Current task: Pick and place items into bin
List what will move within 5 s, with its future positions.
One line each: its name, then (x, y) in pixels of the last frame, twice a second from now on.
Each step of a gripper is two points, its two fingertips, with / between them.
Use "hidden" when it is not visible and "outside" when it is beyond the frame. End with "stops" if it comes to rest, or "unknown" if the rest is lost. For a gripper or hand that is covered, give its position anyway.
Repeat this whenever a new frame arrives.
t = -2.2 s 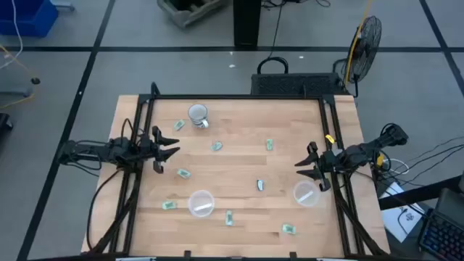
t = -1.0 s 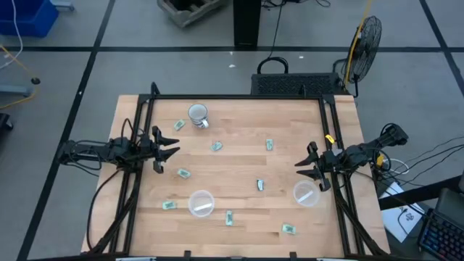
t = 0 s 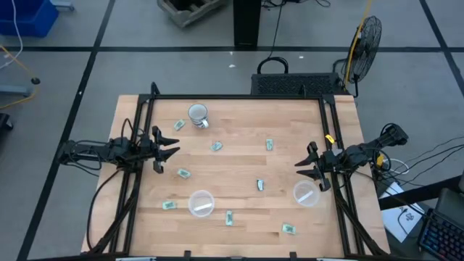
robot's left gripper: (179, 141)/(180, 148) (179, 141)/(180, 148) (179, 141)/(180, 148) (179, 141)/(180, 148) (179, 141)/(180, 148) (179, 141)/(180, 148) (179, 140)/(180, 147) (174, 129)/(176, 134) (174, 128)/(176, 133) (172, 124)/(176, 127) (162, 120)/(168, 122)
robot's right gripper: (296, 172)/(295, 167) (296, 172)/(295, 167) (296, 172)/(295, 167) (296, 172)/(295, 167) (296, 172)/(295, 167) (296, 172)/(295, 167) (296, 172)/(295, 167) (296, 172)/(295, 167) (295, 168)/(294, 162) (298, 143)/(300, 137) (289, 141)/(291, 135)

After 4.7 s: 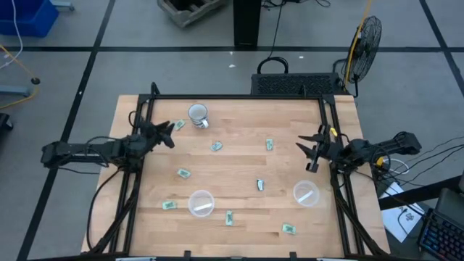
green wrapped candy: (179, 125) (179, 125) (179, 125) (179, 125) (179, 125) (183, 130) (194, 149) (205, 181) (206, 202) hidden hidden
robot's left gripper: (169, 121)/(174, 123) (163, 124)/(169, 125) (170, 128)/(175, 128) (171, 126)/(177, 125) (173, 126)/(175, 126) (180, 129)/(180, 129) (192, 152)/(192, 152) (202, 178)/(202, 178) (203, 200)/(203, 200) (197, 202)/(197, 202) (199, 199)/(199, 200)
robot's right gripper: (296, 143)/(298, 137) (282, 138)/(285, 133) (272, 132)/(274, 127) (270, 132)/(273, 127) (270, 134)/(272, 129) stops

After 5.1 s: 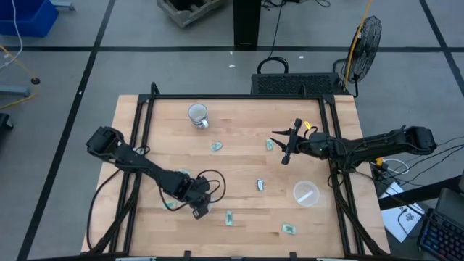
green wrapped candy: (269, 144) (269, 144) (269, 144) (269, 144) (269, 144) (269, 144) (269, 143) (268, 140) (273, 156) (307, 193) hidden
robot's left gripper: (199, 199)/(199, 200) (200, 198)/(203, 203) (213, 170)/(215, 177) (212, 156)/(214, 163) (212, 153)/(215, 159) stops
robot's right gripper: (271, 137)/(272, 132) (271, 138)/(272, 132) (272, 141)/(274, 136) (270, 150)/(272, 141) (267, 151)/(268, 142) (269, 147)/(270, 140) (270, 144)/(270, 142) (267, 141)/(267, 141) (271, 159)/(271, 159) (306, 197)/(306, 197) (303, 195)/(303, 195)

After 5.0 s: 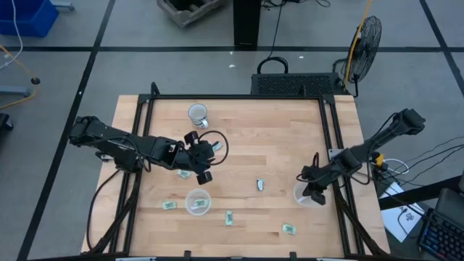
green wrapped candy: (216, 146) (216, 146) (216, 146) (216, 146) (216, 146) (216, 146) (216, 146) hidden (220, 144) (217, 143) (209, 174)
robot's left gripper: (213, 152)/(215, 158) (213, 152)/(215, 158) (213, 151)/(215, 158) (209, 143)/(213, 149) (217, 151)/(219, 157) (214, 147)/(216, 152) (212, 145)/(215, 150) (214, 142)/(217, 147) (214, 143)/(217, 147) (216, 146)/(216, 146) (206, 183)/(206, 183)
robot's right gripper: (303, 195)/(303, 195) (302, 197)/(302, 194) (303, 204)/(302, 202) (285, 169)/(284, 167) (282, 132)/(282, 130) (278, 124)/(279, 122) stops

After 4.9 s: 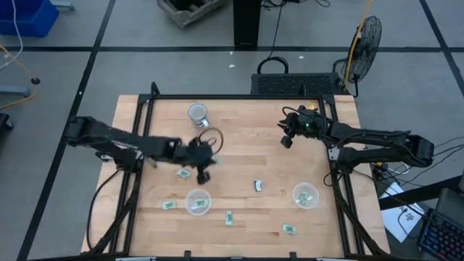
green wrapped candy: (217, 161) (197, 193) hidden hidden (198, 199) stops
robot's left gripper: (215, 164)/(215, 164) (196, 201)/(196, 201) (197, 197)/(198, 199) (198, 197)/(200, 200) (204, 189)/(205, 190) (205, 164)/(205, 166) (196, 158)/(196, 160) stops
robot's right gripper: (278, 123)/(279, 121) (278, 123)/(279, 121) (274, 124)/(276, 121) (263, 142)/(263, 139) (261, 166)/(261, 163) (264, 176)/(264, 174) (261, 182)/(261, 179) (261, 181)/(260, 179) (262, 184)/(260, 180) stops

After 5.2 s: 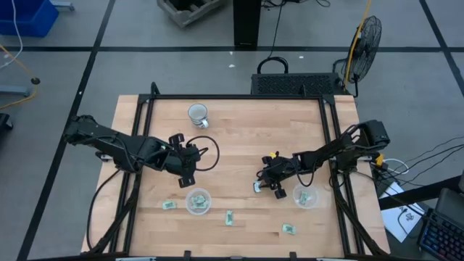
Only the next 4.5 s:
pale blue wrapped candy: (257, 186) (260, 184) (262, 182) (287, 188) (302, 192) stops
robot's left gripper: (195, 159)/(196, 160) (195, 158)/(196, 160) (195, 158)/(196, 160) (196, 158)/(196, 160) (196, 154)/(197, 156) (196, 154)/(197, 156) (196, 154)/(197, 156) (184, 170)/(185, 171) (177, 173)/(178, 175) (181, 171)/(183, 178)
robot's right gripper: (260, 185)/(258, 180) (259, 185)/(258, 180) (259, 181)/(259, 181) (289, 185)/(289, 185) (307, 195)/(307, 195) (309, 195)/(309, 192) (309, 198)/(308, 194) (299, 191)/(298, 188) (282, 175)/(281, 172) (276, 155)/(276, 152)

